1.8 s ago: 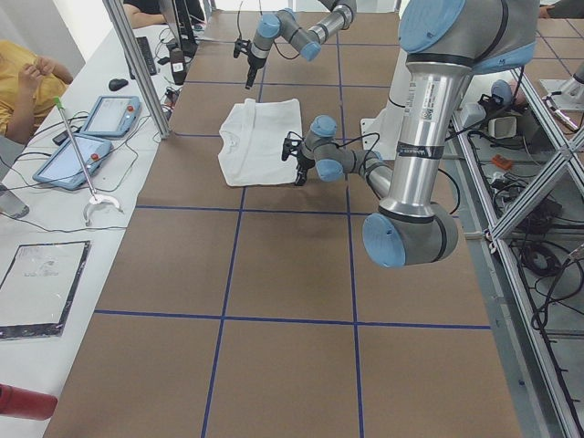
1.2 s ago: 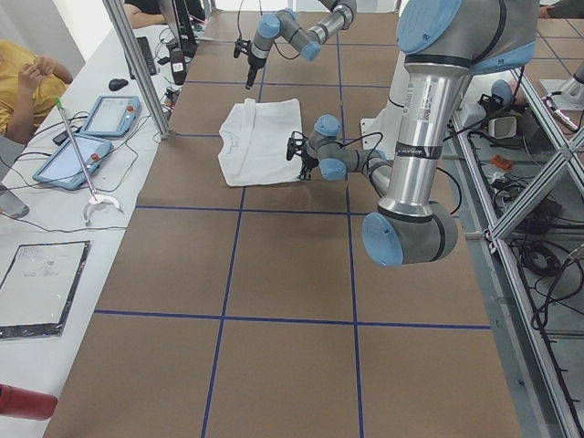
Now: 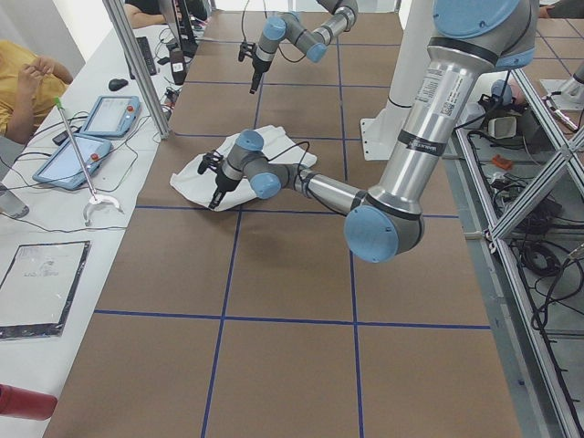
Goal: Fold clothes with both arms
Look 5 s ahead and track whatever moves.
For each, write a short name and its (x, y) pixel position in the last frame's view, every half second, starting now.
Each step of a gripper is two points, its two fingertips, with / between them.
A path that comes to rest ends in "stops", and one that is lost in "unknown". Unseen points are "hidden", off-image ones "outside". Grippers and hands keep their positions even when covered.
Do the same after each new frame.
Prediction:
white shirt: (242, 169) (227, 175) (221, 178) (220, 179) (220, 180) (220, 180) (220, 180) (220, 179) (229, 170) (238, 161) (247, 154)
robot's left gripper: (210, 207)/(211, 206) (170, 202)/(170, 202) (174, 202)/(182, 193) (181, 207)/(194, 191) stops
robot's right gripper: (253, 94)/(255, 80) (258, 100)/(261, 87) (252, 117)/(259, 105) (237, 134)/(244, 124) (230, 141)/(237, 132) (232, 144)/(238, 134) (233, 146)/(239, 137) (235, 145)/(237, 141) (236, 141)/(236, 141) (256, 126)/(256, 125) (278, 111)/(278, 111)

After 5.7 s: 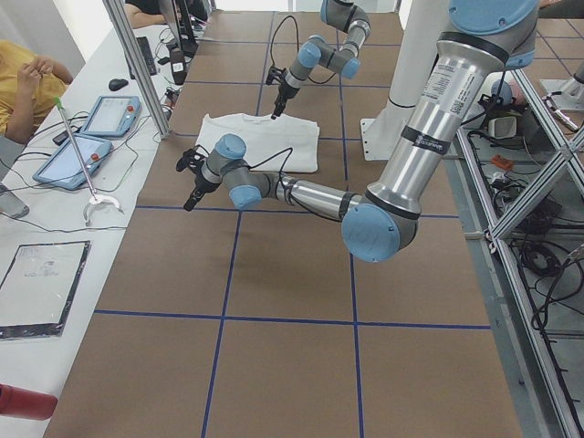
robot's right gripper: (273, 118)/(276, 105) (282, 134)/(285, 118) (294, 137)/(295, 120) (298, 137)/(300, 120) (301, 130)/(302, 113) (309, 106)/(308, 89) (305, 115)/(302, 99) (300, 134)/(296, 121) (305, 135)/(300, 127) (305, 132)/(303, 129) (303, 126)/(303, 126)

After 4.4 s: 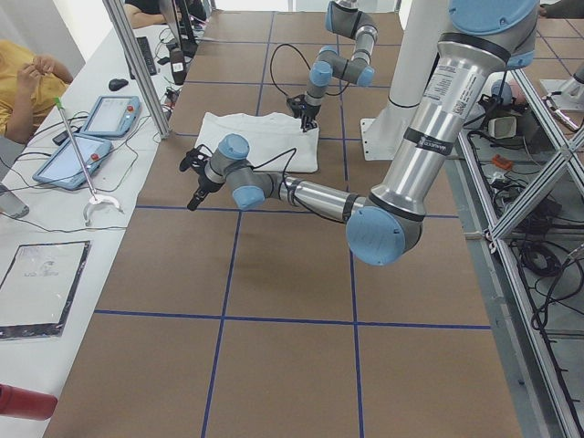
robot's left gripper: (190, 208)/(203, 191) (191, 209)/(204, 192) (191, 209)/(204, 193) (193, 207)/(206, 190) (229, 188)/(239, 168) (284, 172)/(288, 152) (315, 165)/(314, 148) (317, 166)/(317, 150) (315, 164)/(314, 149) stops
robot's right gripper: (305, 133)/(302, 129) (303, 127)/(303, 127) (309, 114)/(309, 114) (311, 117)/(309, 109) (308, 105)/(305, 94) (308, 98)/(306, 89) stops

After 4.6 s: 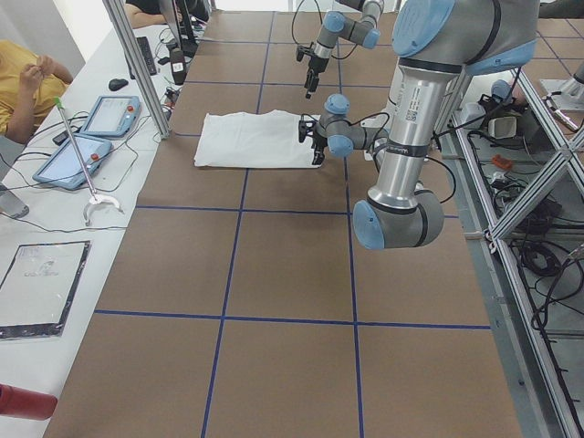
robot's right gripper: (307, 99)/(306, 90) (307, 99)/(306, 90) (307, 99)/(306, 90) (307, 101)/(308, 92) (315, 110)/(321, 104) (314, 120)/(324, 113) (309, 123)/(319, 117) stops

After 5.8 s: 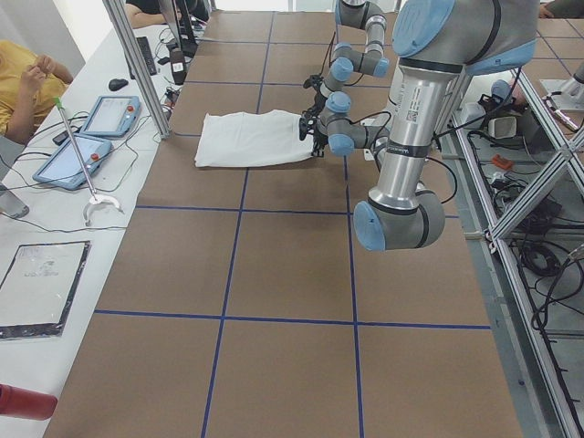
white shirt: (256, 140) (256, 140) (256, 139) (273, 138) (292, 137) (286, 140) (279, 142) (274, 144) stops
robot's left gripper: (313, 155)/(313, 154) (313, 155)/(313, 154) (314, 153)/(314, 151) (324, 132)/(324, 131) (336, 117)/(336, 116) (301, 126)/(301, 125) (266, 140)/(266, 139) (251, 153)/(251, 152) (241, 155)/(244, 146) stops
robot's right gripper: (306, 124)/(315, 118) (306, 125)/(312, 120) (305, 121)/(306, 120) (317, 99)/(318, 99) (327, 86)/(328, 86) (305, 96)/(306, 96) (280, 106)/(281, 105) (268, 113)/(269, 112) (260, 116)/(270, 107) (273, 130)/(283, 118) (270, 135)/(278, 121)

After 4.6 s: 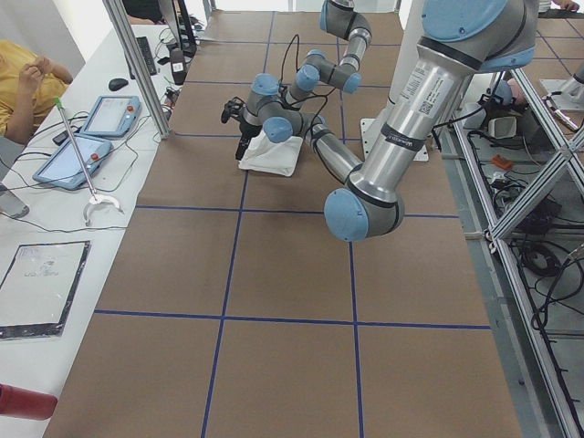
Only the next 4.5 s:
robot's left gripper: (238, 159)/(246, 143) (237, 157)/(245, 141) (238, 155)/(246, 139) (244, 159)/(250, 142) (242, 168)/(245, 153) (220, 180)/(222, 166) (197, 179)/(202, 165) (213, 175)/(223, 159) (223, 197)/(240, 179) (251, 267)/(266, 241)
robot's right gripper: (274, 132)/(283, 120) (267, 134)/(276, 121) (237, 125)/(246, 112) (225, 118)/(233, 105) (234, 114)/(239, 101) (240, 109)/(244, 96) (240, 107)/(244, 94) (246, 80)/(248, 67) (265, 35)/(261, 25) (292, 10)/(289, 1)

